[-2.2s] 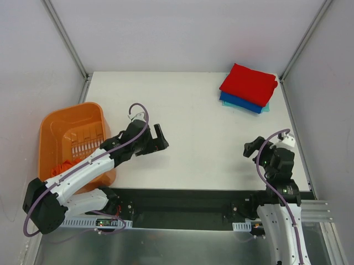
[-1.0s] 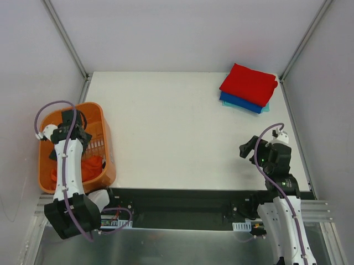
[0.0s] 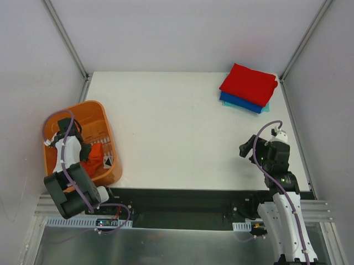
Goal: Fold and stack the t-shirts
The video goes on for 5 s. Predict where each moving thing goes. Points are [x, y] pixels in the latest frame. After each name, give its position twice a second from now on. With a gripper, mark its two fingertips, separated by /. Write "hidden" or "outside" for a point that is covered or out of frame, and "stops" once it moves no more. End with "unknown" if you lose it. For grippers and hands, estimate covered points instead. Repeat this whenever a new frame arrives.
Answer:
orange t-shirt: [84, 162] [109, 117] [160, 94] [204, 140] [204, 140] [204, 140] [205, 123] [204, 126] [203, 147] stops
robot's left gripper: [87, 159]/[88, 157] [90, 112]/[91, 110] [165, 95]/[173, 96] [158, 124]/[177, 127] [173, 128]/[190, 128] [190, 127]/[198, 126] [191, 127]/[192, 127] [158, 112]/[159, 112] [155, 118]/[159, 120] [145, 128]/[164, 124] [161, 157]/[179, 157]
robot's right gripper: [241, 147]/[257, 153] [241, 147]/[257, 153] [241, 147]/[258, 153] [240, 147]/[256, 154] [232, 132]/[246, 140] [220, 124]/[226, 127] [227, 126]/[227, 126] [264, 104]/[264, 104] [265, 111]/[265, 111] [233, 122]/[252, 125] [224, 156]/[242, 160]

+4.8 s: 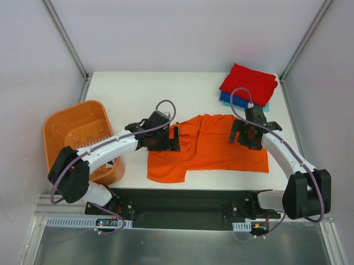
orange t-shirt: [205, 148] [205, 144] [205, 132] [205, 132] [205, 132] [205, 132] [205, 132] [206, 133] [207, 128] [213, 137] [198, 167]
robot's left gripper: [161, 149]/[179, 149] [163, 150]/[181, 147] [162, 136]/[178, 133] [146, 161]/[162, 156] [148, 157]/[152, 156] [154, 157]/[154, 156] [152, 157]/[153, 157] [152, 157]/[153, 157] [154, 133]/[154, 133] [121, 98]/[122, 98] [45, 125]/[45, 126]
robot's right gripper: [230, 142]/[249, 147] [218, 146]/[235, 150] [222, 132]/[239, 136] [239, 147]/[257, 156] [246, 151]/[264, 160] [251, 161]/[266, 174] [249, 158]/[258, 167] [253, 160]/[254, 162] [263, 137]/[263, 137] [316, 119]/[316, 119] outside

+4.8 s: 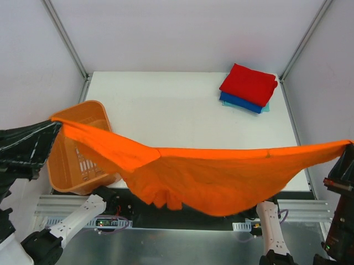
orange t-shirt: [199, 171] [196, 159] [195, 153] [197, 154] [198, 154] [198, 160] [198, 162] [198, 164] [198, 164] [197, 160] [197, 151]
robot's left gripper: [59, 115]/[60, 116] [62, 110]/[62, 111] [149, 69]/[150, 69] [162, 94]/[162, 94] [158, 103]/[158, 103] [157, 121]/[157, 121] [152, 134]/[153, 134] [150, 156]/[154, 154] [153, 145]/[172, 141] [154, 141]/[171, 136] [156, 123]/[171, 116]
robot's right gripper: outside [350, 142]/[350, 142] [275, 111]/[275, 111] [258, 113]/[258, 113] [262, 116]/[262, 116] [266, 124]/[266, 124] [269, 125]/[269, 125] [269, 133]/[270, 134] [255, 128]/[273, 135] [236, 132]/[253, 138] [234, 122]/[250, 127]

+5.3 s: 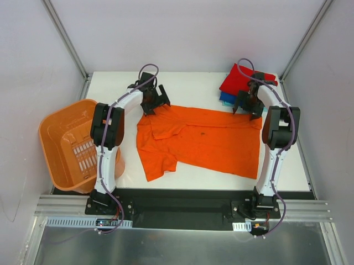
orange t-shirt: [196, 140] [196, 140] [196, 140] [196, 140] [197, 140] [197, 139] [198, 139] [198, 138] [198, 132] [198, 127] [198, 126]
robot's left gripper: [156, 113]/[170, 105] [163, 110]/[181, 107] [148, 169]/[164, 167] [145, 179]/[151, 177] [150, 176]/[150, 176] [152, 167]/[152, 167] [152, 164]/[153, 164] [152, 155]/[152, 155] [159, 128]/[159, 127] [157, 113]/[157, 112] [155, 109]/[157, 108]
robot's right gripper: [235, 114]/[251, 119] [243, 117]/[261, 123] [245, 136]/[263, 144] [248, 141]/[266, 150] [248, 155]/[264, 167] [245, 169]/[255, 182] [250, 175]/[253, 178] [250, 171]/[250, 171] [253, 148]/[253, 148] [254, 136]/[254, 136] [252, 128]/[253, 129]

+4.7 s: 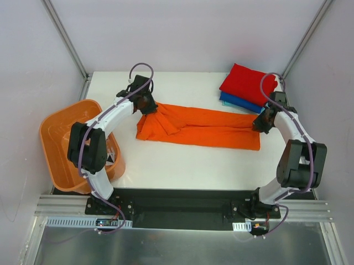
robot's left gripper: [156, 111]/[156, 110] [151, 112]/[164, 106] [161, 126]/[178, 119] [167, 131]/[176, 128] [170, 128]/[171, 128] [177, 120]/[179, 119] [174, 126]/[189, 130] [172, 118]/[189, 121] [163, 129]/[180, 129] [169, 123]/[185, 122] [177, 110]/[193, 109]
robot's right gripper: [254, 129]/[254, 129] [248, 123]/[260, 133] [237, 124]/[253, 133] [236, 130]/[253, 138] stops

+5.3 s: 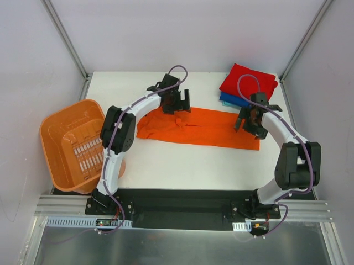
orange t-shirt: [198, 126] [198, 126] [198, 129] [196, 137] [195, 137] [196, 129] [196, 127] stops
robot's left gripper: [175, 113]/[191, 111] [161, 111]/[179, 108] [170, 119]/[185, 115] [185, 106]/[197, 99] [197, 97]/[207, 87] [197, 92]/[207, 83] [189, 81]/[203, 79] [167, 166]/[184, 165] [177, 170]/[186, 169] [177, 172]/[181, 172] [177, 173]/[179, 173]
robot's right gripper: [237, 131]/[255, 137] [227, 114]/[244, 117] [222, 123]/[238, 126] [201, 166]/[218, 167] [193, 162]/[211, 162] [205, 159]/[225, 158] [216, 159]/[235, 163] [214, 165]/[231, 170] [209, 169]/[227, 175] [207, 170]/[225, 175] [213, 173]/[218, 174]

